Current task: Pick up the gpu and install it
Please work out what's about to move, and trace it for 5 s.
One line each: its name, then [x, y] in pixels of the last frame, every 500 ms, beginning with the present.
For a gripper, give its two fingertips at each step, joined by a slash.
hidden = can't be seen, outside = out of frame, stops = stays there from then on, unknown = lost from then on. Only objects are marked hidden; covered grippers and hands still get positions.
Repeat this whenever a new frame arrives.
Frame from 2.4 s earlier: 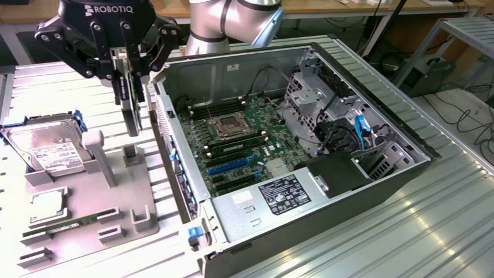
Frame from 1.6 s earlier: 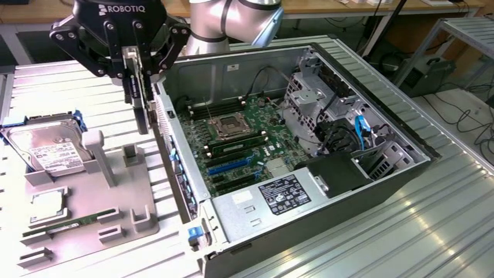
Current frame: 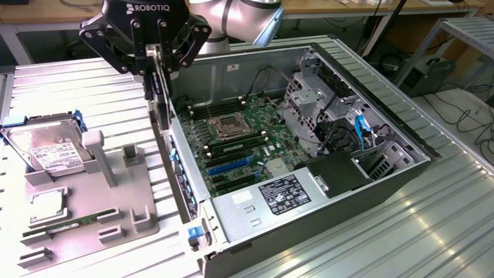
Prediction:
green graphics card with black fan: [159, 90] [171, 88] [182, 86] [193, 85] [204, 83] [216, 81] [227, 79] [239, 78] [247, 76] [255, 75] [263, 73]
gripper: [167, 93]/[153, 95] [178, 91]/[165, 93] [190, 89]/[177, 91] [196, 88]/[183, 90] [205, 86]/[192, 88] [212, 85]/[199, 87] [226, 83]/[214, 84] [238, 81]/[226, 82] [244, 80]/[232, 81] [253, 78]/[242, 80] [262, 77]/[251, 78]

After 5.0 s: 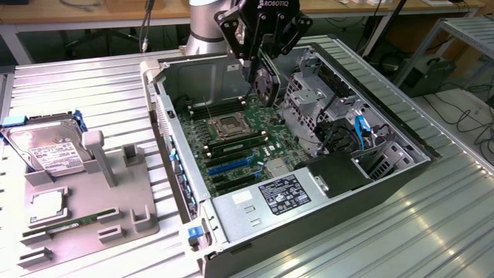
green graphics card with black fan: [263, 73] [270, 72] [277, 71] [283, 69] [288, 69] [292, 68] [294, 67] [294, 67] [294, 67] stops
gripper: [262, 77]/[251, 78] [267, 76]/[257, 77] [275, 74]/[265, 76] [281, 73]/[271, 75] [287, 72]/[277, 74] [292, 72]/[283, 73] stops

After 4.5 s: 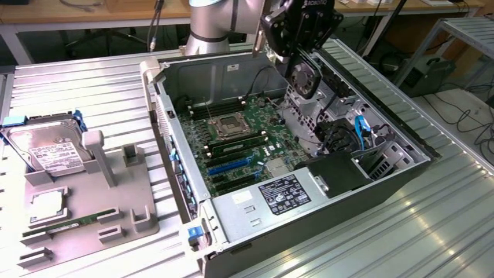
green graphics card with black fan: [293, 66] [291, 64] [290, 63] [288, 62] [288, 61] [287, 60] stops

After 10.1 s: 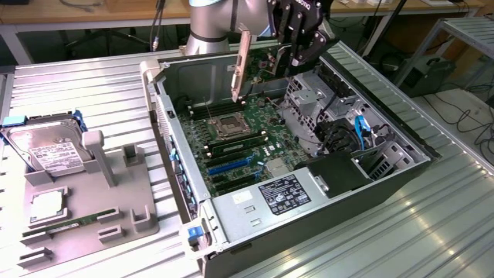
green graphics card with black fan: [280, 61] [279, 64] [278, 66] [278, 69] [277, 72] [275, 76] [275, 78] stops
gripper: [282, 67]/[289, 73] [281, 70]/[288, 76] [281, 72]/[287, 78] [280, 74]/[287, 80] [279, 77]/[286, 83] [278, 80]/[285, 86] [278, 82]/[284, 88] stops

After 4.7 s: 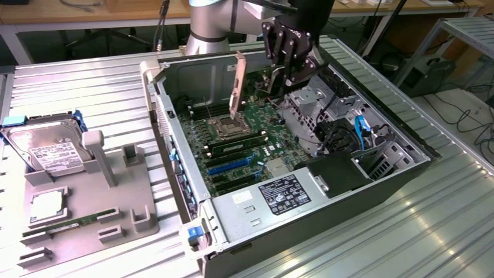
green graphics card with black fan: [273, 80] [273, 82] [269, 85] [261, 93] [253, 100] [240, 111] [237, 124] [232, 132] [229, 138] [228, 142] [226, 147]
gripper: [277, 85]/[283, 91] [277, 86]/[283, 92] [276, 87]/[282, 93] [276, 89]/[282, 95] [271, 100]/[277, 106] [252, 111]/[257, 118] [245, 128]/[249, 134] [242, 136]/[246, 142] [241, 139]/[244, 145] [239, 143]/[243, 150] [236, 149]/[240, 156]

